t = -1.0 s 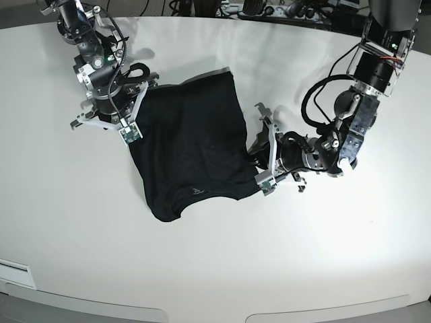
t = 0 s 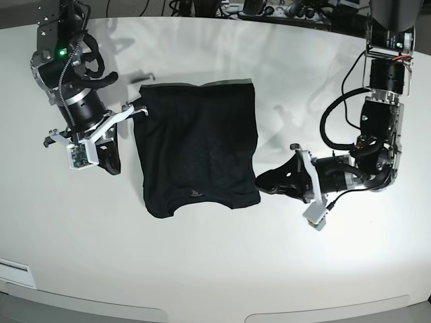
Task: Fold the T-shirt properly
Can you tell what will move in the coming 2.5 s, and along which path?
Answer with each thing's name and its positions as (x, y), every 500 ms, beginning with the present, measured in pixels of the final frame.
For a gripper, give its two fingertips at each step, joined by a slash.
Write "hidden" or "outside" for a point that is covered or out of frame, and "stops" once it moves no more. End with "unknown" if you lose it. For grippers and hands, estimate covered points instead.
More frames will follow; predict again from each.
robot's left gripper: (258, 189)/(258, 189) (298, 148)/(298, 147) (302, 70)/(301, 69) outside outside outside
robot's right gripper: (124, 173)/(123, 173) (123, 118)/(122, 118) (95, 51)/(94, 51) outside outside outside

